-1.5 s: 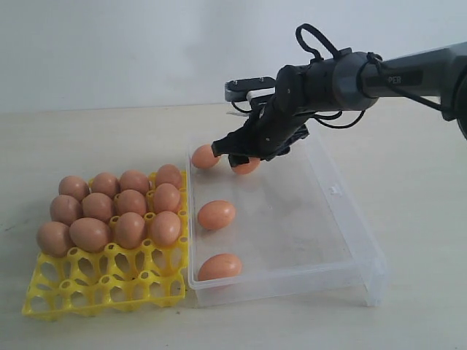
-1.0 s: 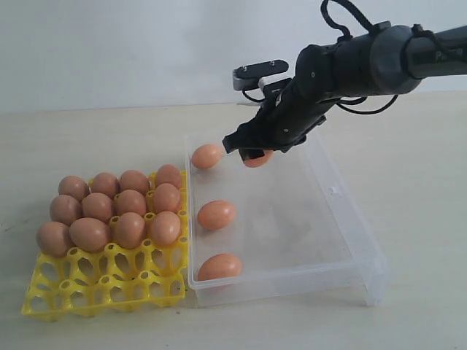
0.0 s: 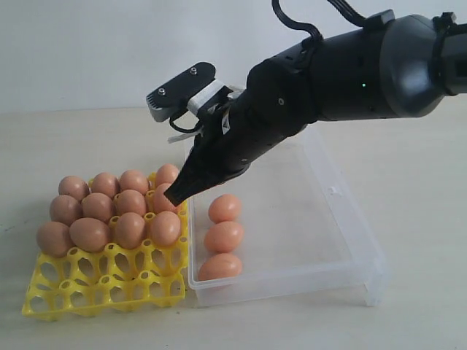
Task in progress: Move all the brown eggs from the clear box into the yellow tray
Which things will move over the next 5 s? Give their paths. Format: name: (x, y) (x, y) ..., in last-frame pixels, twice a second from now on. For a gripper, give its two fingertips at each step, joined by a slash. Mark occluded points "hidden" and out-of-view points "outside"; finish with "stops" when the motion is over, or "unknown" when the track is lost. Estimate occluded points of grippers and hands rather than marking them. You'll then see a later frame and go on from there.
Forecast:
brown egg: (225, 209) (227, 202) (230, 194) (231, 190) (232, 199) (242, 214) (243, 217) (243, 215) (241, 210) (238, 207) (235, 203)
brown egg: (224, 237) (220, 228) (216, 218) (212, 213) (209, 221) stops
robot's right gripper: (201, 172)/(201, 171) (213, 177)/(234, 160) (213, 168)/(239, 148) (209, 178)/(235, 160) (218, 187)/(245, 172) (221, 199)/(248, 184) (211, 191)/(241, 180) (218, 208)/(245, 192) (224, 204)/(248, 183) (226, 206)/(249, 185) (219, 205)/(245, 187)

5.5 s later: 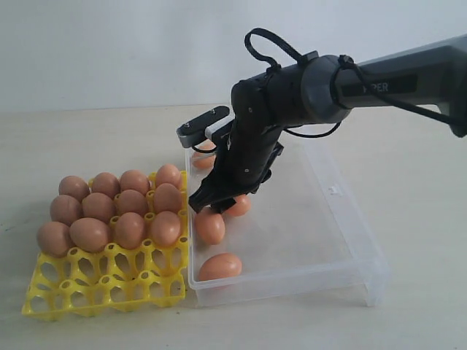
brown egg: (236, 203) (235, 209) (228, 190) hidden hidden hidden hidden hidden hidden (46, 272) (32, 260)
robot's right gripper: (218, 209)/(243, 191) (215, 213)/(239, 195) (208, 195)/(232, 180) (145, 170)/(176, 152) (24, 194)/(67, 165) (13, 231)/(51, 196) outside/(14, 209) (3, 267)/(35, 227) (42, 261)/(73, 224) (32, 299)/(63, 262) outside/(32, 236)

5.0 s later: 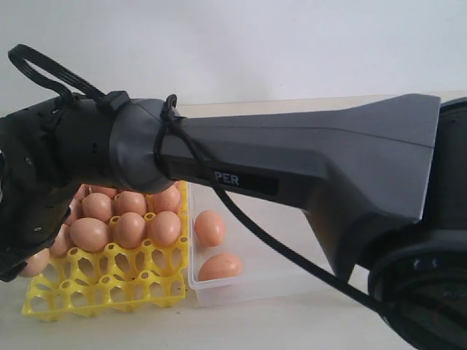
brown egg: (32, 260) (35, 271) (42, 266) (45, 272) stops
robot's right gripper: outside/(32, 236) (3, 280)/(35, 246) (12, 273)/(43, 242) (15, 281)/(46, 249) (12, 283)/(46, 249) outside/(29, 230) outside/(21, 229) (28, 222)/(65, 189) (149, 163)/(181, 144) (221, 178)/(251, 171) (213, 197)/(249, 193)

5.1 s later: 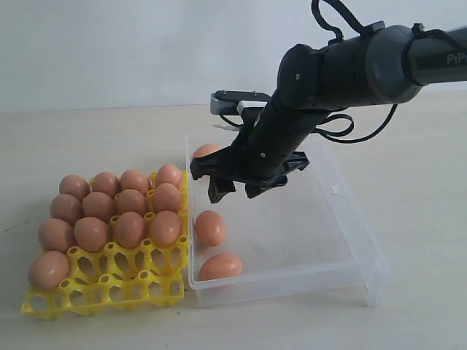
brown egg: (210, 228) (210, 228) (212, 228) (217, 225) (215, 222) (219, 219) (222, 216) (228, 182) hidden hidden hidden
robot's right gripper: (212, 197)/(248, 193) (198, 202)/(235, 199) (197, 220)/(232, 214) (198, 224)/(233, 218) (193, 214)/(226, 207) (196, 220)/(229, 211) (200, 222)/(226, 211) (194, 170)/(223, 158) (99, 164)/(138, 149) (28, 210)/(68, 185) (21, 226)/(58, 196)

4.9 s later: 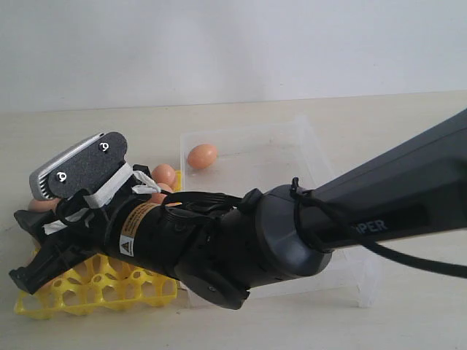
robot's right gripper: (23, 218)/(61, 190) (19, 237)/(53, 204) (27, 252)/(57, 217) (20, 246)/(50, 210) (21, 248)/(50, 211) (22, 248)/(51, 212) (35, 255)/(63, 219) (48, 264)/(75, 229) (41, 262)/(76, 220) (54, 189)/(96, 163) (170, 191)/(171, 190)

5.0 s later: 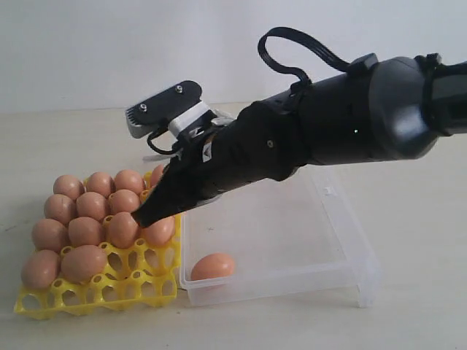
brown egg: (212, 268) (212, 268) (212, 268) (213, 269) (214, 274) (218, 277) (218, 270) (210, 249) hidden hidden hidden
clear plastic box: (273, 215) (273, 215) (273, 215) (273, 216) (275, 218) (277, 221) (278, 226) (275, 228) stops
robot's right gripper: (170, 191)/(171, 190) (221, 242)/(248, 223) (204, 250)/(236, 237) (204, 258)/(233, 233) (202, 278)/(223, 244) (209, 290)/(227, 255) (207, 275)/(222, 248) (193, 251)/(211, 227) (185, 185)/(210, 166) (120, 155)/(154, 135) (85, 171)/(119, 148)

